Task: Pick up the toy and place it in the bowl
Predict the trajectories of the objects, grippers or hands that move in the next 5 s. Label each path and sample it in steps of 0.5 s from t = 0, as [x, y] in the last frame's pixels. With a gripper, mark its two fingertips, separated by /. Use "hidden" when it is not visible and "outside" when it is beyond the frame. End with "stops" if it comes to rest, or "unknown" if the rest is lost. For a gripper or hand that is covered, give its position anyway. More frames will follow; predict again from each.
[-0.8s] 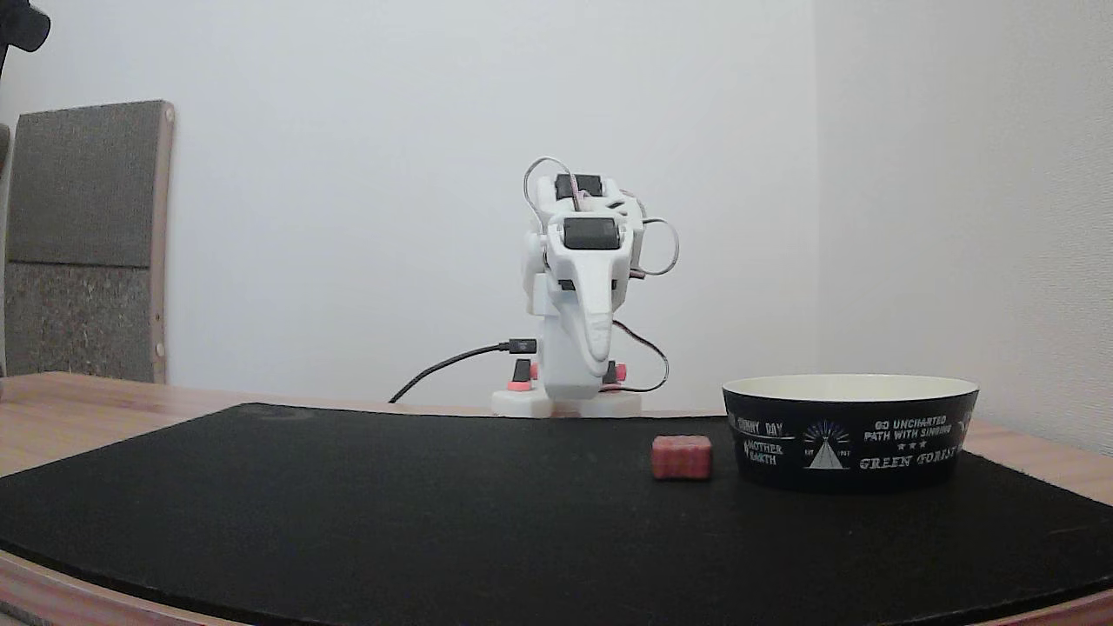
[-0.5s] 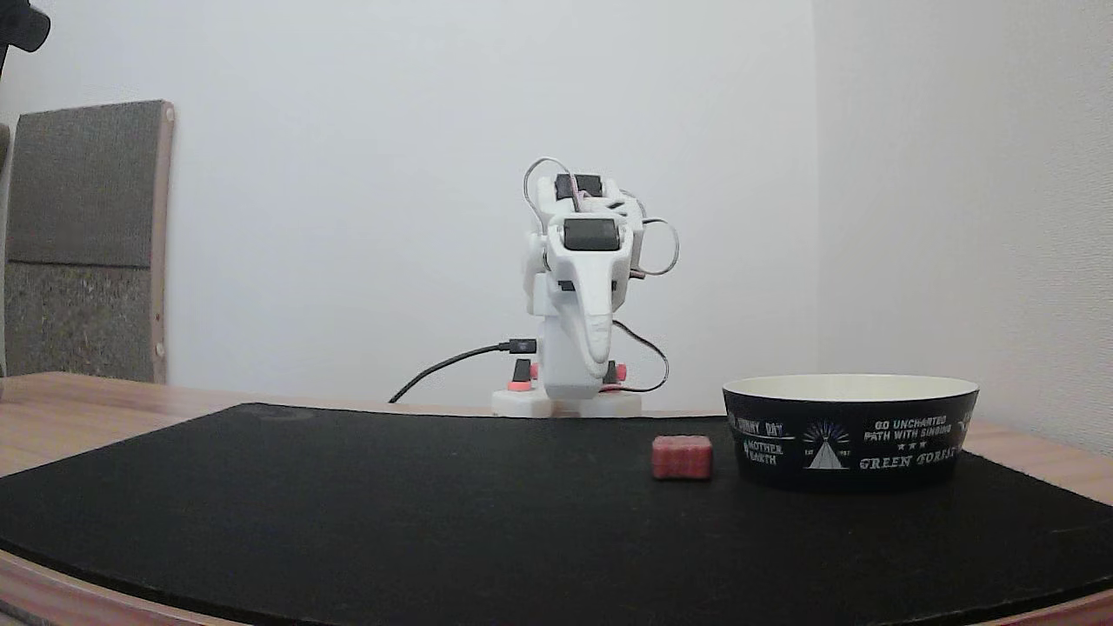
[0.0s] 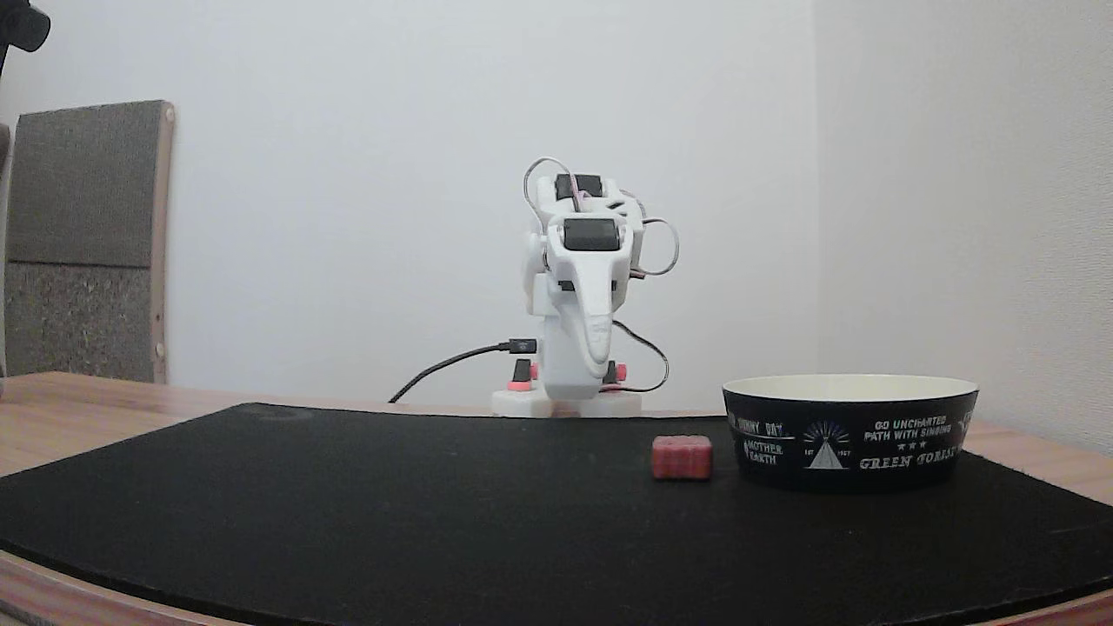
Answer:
red toy block: [682, 457] [682, 457] [682, 457] [682, 457] [682, 457] [682, 457] [682, 457] [682, 457] [666, 407] [709, 337] [810, 346]
white robot gripper: [598, 356]/[598, 374] [598, 356]/[598, 374] [603, 278]/[598, 374] [591, 260]/[588, 359] [628, 319]/[625, 374] [673, 401]/[662, 412] [692, 456]/[670, 450] [691, 476]/[673, 465] [666, 425]/[659, 415] [714, 341]/[695, 349] [774, 268]/[740, 334]

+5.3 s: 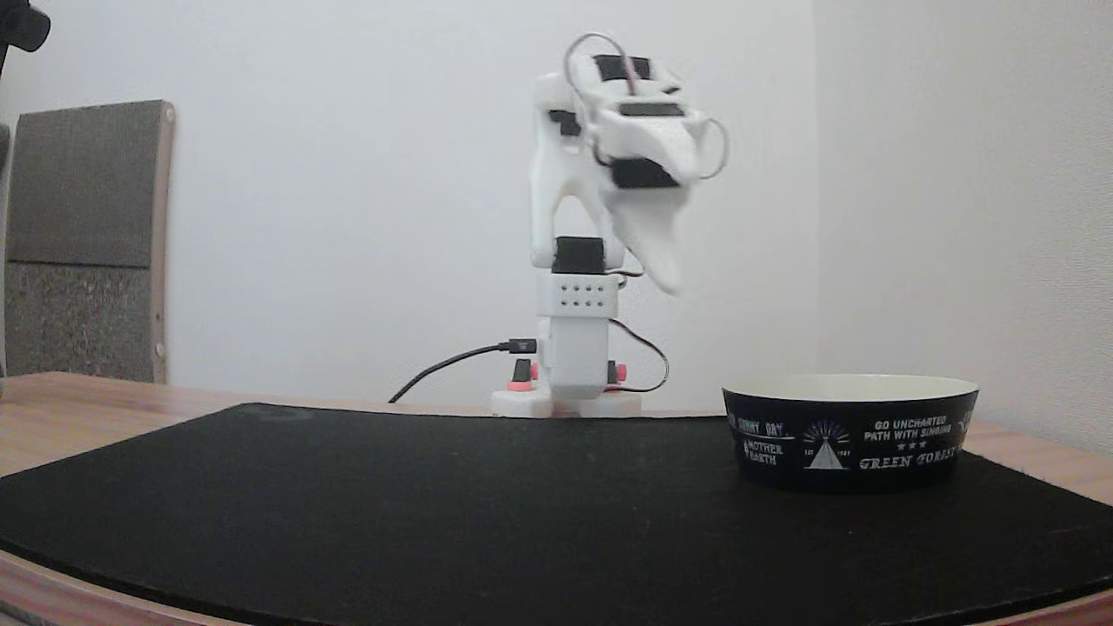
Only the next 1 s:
white robot gripper: [687, 170]/[671, 290] [604, 291]/[602, 346] [588, 353]/[588, 372]

